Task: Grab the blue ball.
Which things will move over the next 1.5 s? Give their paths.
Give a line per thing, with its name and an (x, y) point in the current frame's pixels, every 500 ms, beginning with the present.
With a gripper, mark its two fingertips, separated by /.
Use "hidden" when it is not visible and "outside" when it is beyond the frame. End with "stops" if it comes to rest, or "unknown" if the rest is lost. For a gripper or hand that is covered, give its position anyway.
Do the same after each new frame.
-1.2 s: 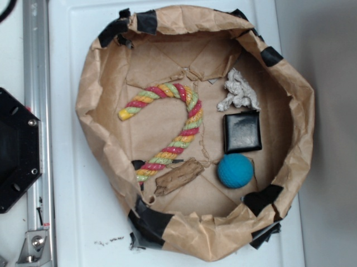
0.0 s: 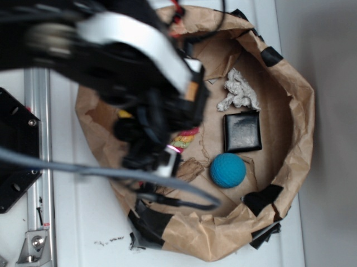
black robot gripper: (137, 114)/(187, 128) (200, 161)/(239, 170) (211, 147)/(246, 155) (215, 129)/(250, 139)

